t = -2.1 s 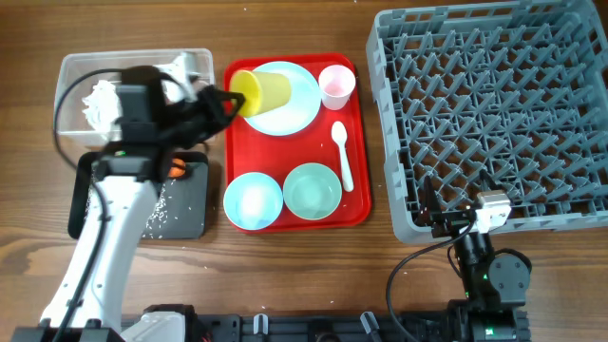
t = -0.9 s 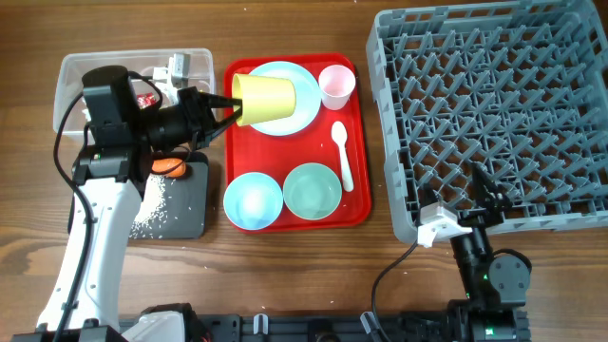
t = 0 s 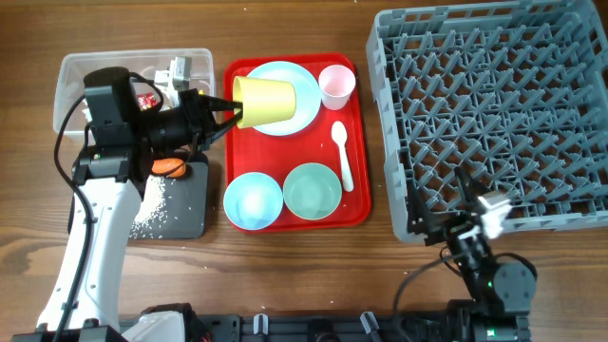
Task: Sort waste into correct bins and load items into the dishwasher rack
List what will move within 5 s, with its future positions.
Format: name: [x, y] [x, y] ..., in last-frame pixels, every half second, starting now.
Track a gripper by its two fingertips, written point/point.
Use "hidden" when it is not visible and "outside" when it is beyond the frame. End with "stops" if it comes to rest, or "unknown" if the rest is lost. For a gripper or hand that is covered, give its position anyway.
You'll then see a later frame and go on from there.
yellow cup: [265, 102] [265, 102] [265, 102] [265, 102] [273, 90] [273, 79] [271, 73] stops
robot's left gripper: [247, 108]/[247, 108] [247, 108]/[247, 108] [247, 108]/[247, 108] [247, 108]/[247, 108] [255, 92]/[255, 92] [258, 84]/[258, 84] [257, 78]/[257, 78] [258, 80]/[258, 80] stops
robot's right gripper: [412, 184]/[456, 168] [430, 173]/[458, 169] [435, 62]/[479, 81] [378, 64]/[394, 74] [350, 81]/[354, 81] [329, 90]/[320, 73] [314, 102]/[299, 71] [308, 104]/[292, 68] [298, 96]/[280, 57] [285, 97]/[269, 65] [284, 87]/[270, 59]

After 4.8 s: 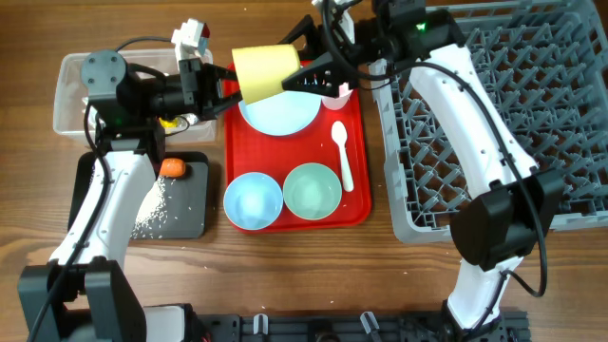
yellow cup: [267, 72] [267, 76] [266, 75] [264, 76] [280, 54] [376, 42] [438, 32] [444, 45] [444, 61] [443, 71] [437, 80]
robot's left gripper: [259, 83]/[259, 83] [259, 84]/[259, 84] [259, 87]/[259, 86] [248, 83]/[247, 80] [220, 75]/[218, 71] [220, 76]/[218, 72] [230, 79]/[230, 76] [256, 129]/[263, 126] [255, 135]/[260, 134] stops
robot's right gripper: [284, 86]/[271, 60] [279, 92]/[263, 62] [279, 85]/[267, 62] [277, 86]/[264, 62] [291, 59]/[288, 43] [373, 38]/[399, 39] [438, 24]/[470, 28] [439, 37]/[469, 42] [437, 58]/[466, 63] [437, 59]/[465, 64] [429, 73]/[457, 77]

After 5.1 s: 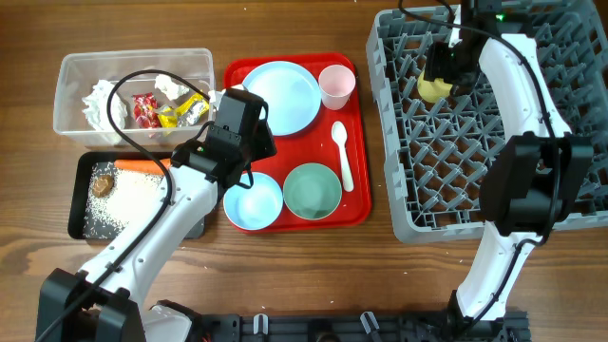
pink cup: [336, 85] [336, 85] [336, 85] [334, 89] [334, 95] [340, 97] [345, 99] [348, 99] [309, 83] [257, 74] [264, 87]
robot's left gripper: [252, 136]/[261, 134] [253, 120]/[264, 117] [287, 62]/[306, 59] [320, 79]/[337, 76] [319, 82]/[336, 79] [324, 80]/[339, 76] [326, 98]/[343, 95] [331, 101]/[331, 101] [285, 70]/[285, 70] [229, 82]/[229, 82] [243, 88]/[243, 88]
robot's right gripper: [429, 74]/[456, 78] [421, 70]/[463, 75] [413, 63]/[455, 72] [412, 71]/[454, 81] [413, 74]/[456, 84] [413, 74]/[456, 84] [413, 77]/[456, 87] [413, 78]/[456, 88] [413, 81]/[455, 91] [357, 93]/[375, 87] [323, 111]/[319, 83]

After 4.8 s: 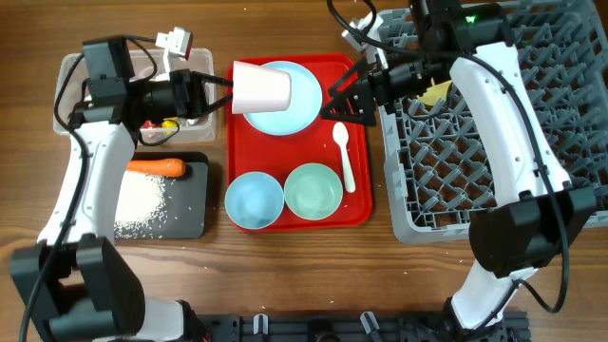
pink cup: [261, 88] [268, 84] [277, 84] [279, 84] [278, 80] [276, 76] [278, 74] [273, 72] [280, 65] [286, 58] [385, 43]
robot's left gripper: [243, 88]/[243, 88] [249, 80]/[249, 80] [264, 79]/[264, 79] [264, 78]/[264, 78] [262, 77]/[262, 77] [263, 79]/[263, 79] [263, 79]/[263, 79] [258, 78]/[258, 78] [258, 78]/[258, 78] [243, 73]/[241, 73] [233, 72]/[231, 71]
robot's right gripper: [323, 114]/[328, 92] [312, 110]/[302, 75] [311, 109]/[301, 71] [301, 112]/[290, 74] [291, 100]/[285, 77] [281, 94]/[277, 81] [283, 97]/[276, 74] [280, 89]/[272, 60] [278, 83]/[273, 63] [283, 79]/[278, 59] [376, 32]/[398, 33]

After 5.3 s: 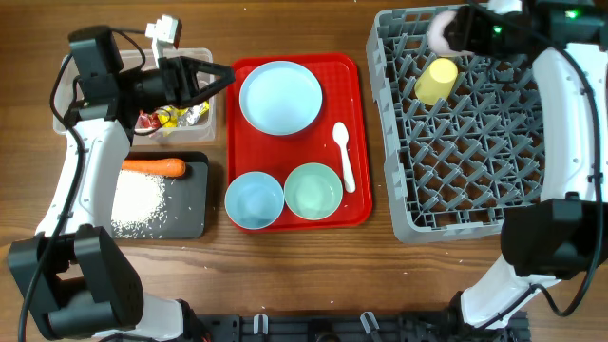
pink cup: [449, 33] [503, 34] [491, 42] [481, 52] stops
robot's left gripper: [234, 76]/[233, 74] [262, 97]/[265, 95] [271, 114]/[276, 113] [268, 114]/[274, 112] [268, 114]/[274, 112] [265, 114]/[270, 112] [215, 99]/[226, 97] [208, 117]/[230, 112] [210, 131]/[230, 125] [216, 140]/[235, 133] [225, 122]/[226, 122]
robot's right gripper: [448, 33]/[478, 39] [498, 28]/[532, 36] [480, 41]/[510, 48] [472, 51]/[501, 56] [470, 50]/[503, 56] [468, 29]/[512, 38] [485, 2]/[536, 15] stops

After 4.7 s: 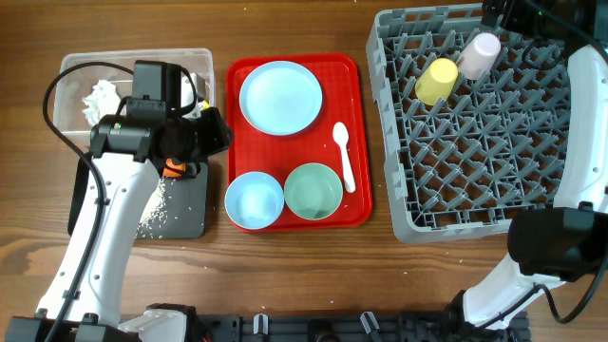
green bowl: [313, 191] [313, 191] [313, 191] [313, 191] [313, 191] [313, 191] [314, 190] [317, 185] [319, 180] [328, 160] [339, 136]
robot's left gripper: [221, 137]/[230, 134] [220, 131]/[222, 131] [241, 151]/[244, 150] [255, 161]/[264, 160] [270, 167]/[284, 167] [286, 166]/[305, 168] [284, 175]/[303, 177] [289, 181]/[297, 182] [294, 178]/[294, 178] [302, 144]/[302, 144] [309, 134]/[309, 134]

